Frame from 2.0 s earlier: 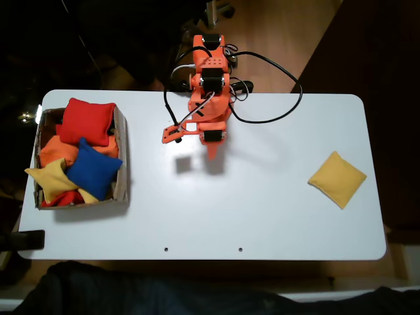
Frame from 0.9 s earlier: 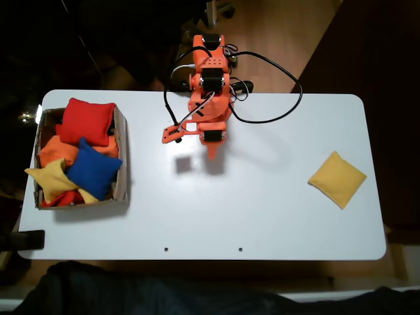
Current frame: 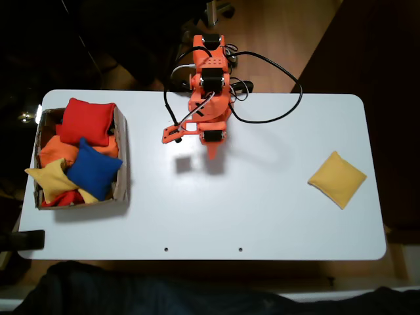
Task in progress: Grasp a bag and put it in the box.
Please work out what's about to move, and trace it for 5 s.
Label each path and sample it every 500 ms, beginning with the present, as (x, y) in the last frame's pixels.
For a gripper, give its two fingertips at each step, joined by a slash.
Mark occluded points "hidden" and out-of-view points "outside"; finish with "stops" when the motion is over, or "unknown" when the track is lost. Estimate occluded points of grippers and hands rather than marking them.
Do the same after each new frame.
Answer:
gripper: (212, 159)/(212, 159) (213, 159)/(213, 159) (214, 159)/(214, 159) (216, 161)/(216, 161) (221, 161)/(221, 161) (227, 162)/(227, 162) (231, 160)/(231, 160) (240, 166)/(240, 166) (260, 177)/(260, 177) (285, 184)/(285, 184) (299, 200)/(299, 200)

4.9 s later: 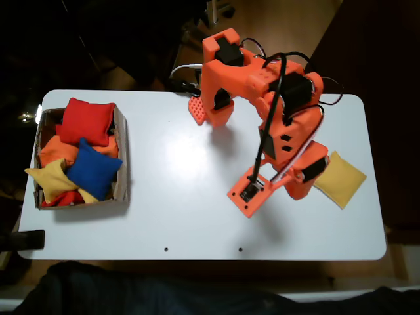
gripper: (296, 197)/(296, 197) (319, 206)/(319, 206) (340, 203)/(342, 203) (357, 197)/(359, 197) (362, 184)/(364, 183) (351, 177)/(357, 174) (341, 177)/(361, 168) (335, 172)/(357, 160) (332, 172)/(359, 156) (329, 177)/(354, 159) (329, 185)/(352, 165)

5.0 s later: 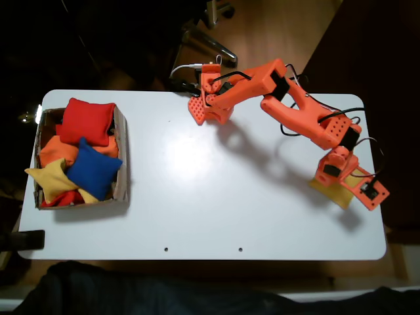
gripper: (329, 185)/(352, 165) (332, 186)/(350, 162) (338, 184)/(356, 159) (333, 189)/(348, 166) (331, 188)/(349, 162) (329, 188)/(348, 160) (333, 189)/(351, 161) (334, 190)/(351, 162) (332, 190)/(349, 162) (329, 190)/(344, 164) (328, 185)/(338, 168)

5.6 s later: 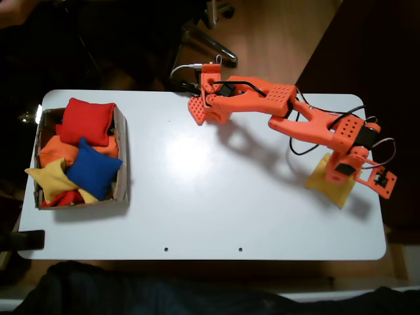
gripper: (327, 180)/(332, 170) (324, 180)/(329, 173) (323, 177)/(327, 170) (320, 169)/(325, 163) (323, 157)/(333, 143) (321, 152)/(333, 136) (322, 151)/(334, 135) (328, 164)/(342, 149) (326, 173)/(341, 160) (316, 176)/(328, 162) (319, 178)/(330, 163)

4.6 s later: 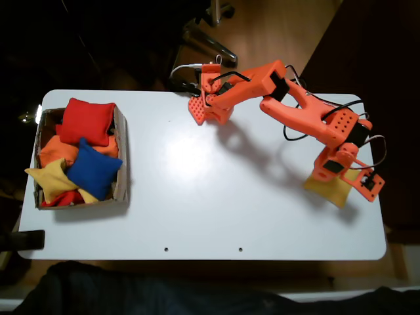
gripper: (316, 176)/(327, 162) (320, 179)/(331, 163) (316, 179)/(328, 160) (314, 182)/(328, 157) (322, 187)/(336, 155) (324, 192)/(337, 160) (322, 193)/(334, 161) (324, 193)/(335, 163) (325, 189)/(331, 170) (326, 188)/(329, 178) (324, 189)/(327, 181)

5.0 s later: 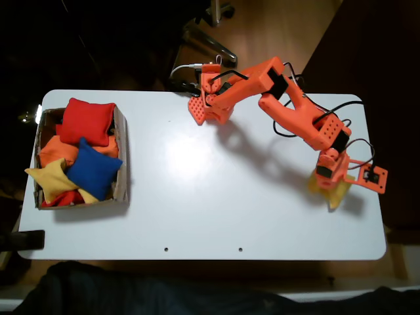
yellow bean bag: (331, 182) (328, 183) (325, 183) (322, 182) (308, 186) (284, 179) (260, 171) (242, 168) (220, 171) (189, 172) (164, 173)
gripper: (324, 189)/(327, 181) (321, 188)/(324, 181) (324, 187)/(327, 181) (321, 184)/(325, 178) (304, 188)/(309, 182) (281, 186)/(287, 180) (255, 170)/(262, 165) (238, 165)/(247, 161) (217, 165)/(227, 164) (198, 163)/(208, 166) (158, 168)/(163, 175)

